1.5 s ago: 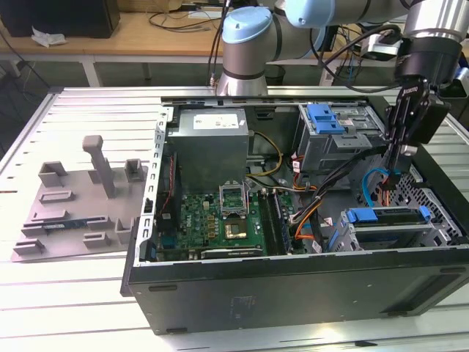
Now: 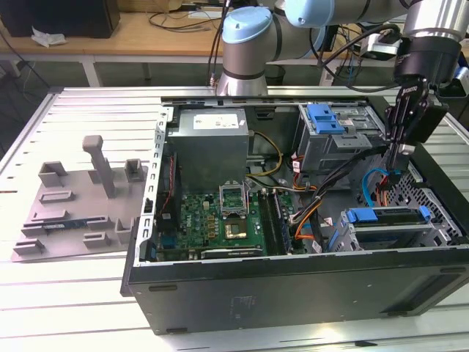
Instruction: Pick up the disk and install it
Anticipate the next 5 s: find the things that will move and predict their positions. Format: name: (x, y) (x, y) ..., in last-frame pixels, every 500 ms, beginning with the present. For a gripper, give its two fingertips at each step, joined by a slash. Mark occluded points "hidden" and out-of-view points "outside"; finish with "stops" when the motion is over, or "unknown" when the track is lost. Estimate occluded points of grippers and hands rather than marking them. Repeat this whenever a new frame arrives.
black SATA power connector: (391, 180) (391, 181) (393, 180) (396, 179) (401, 181) (405, 182) (409, 184) (408, 186) (408, 189) (407, 194) (406, 194)
gripper: (394, 169)/(396, 169) (394, 169)/(396, 170) (397, 169)/(399, 170) (400, 167)/(402, 168) (406, 169)/(408, 170) (410, 174)/(412, 175) (411, 178)/(414, 180) (409, 181)/(411, 183) (408, 184)/(410, 186) (410, 188)/(412, 190) (408, 189)/(410, 192)

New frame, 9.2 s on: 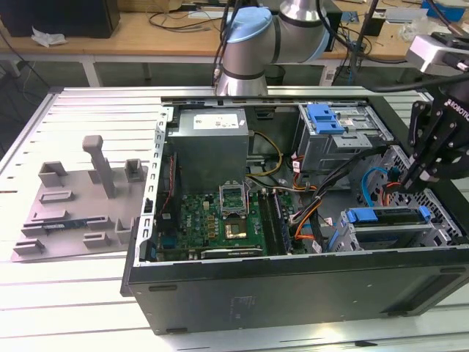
gripper: (408, 183)/(410, 186) (409, 189)/(412, 192) (408, 192)/(411, 195) (409, 192)/(412, 195) (409, 192)/(412, 195) (410, 192)/(412, 195) (412, 192)/(414, 196) (411, 192)/(414, 195) (409, 188)/(411, 192) stops

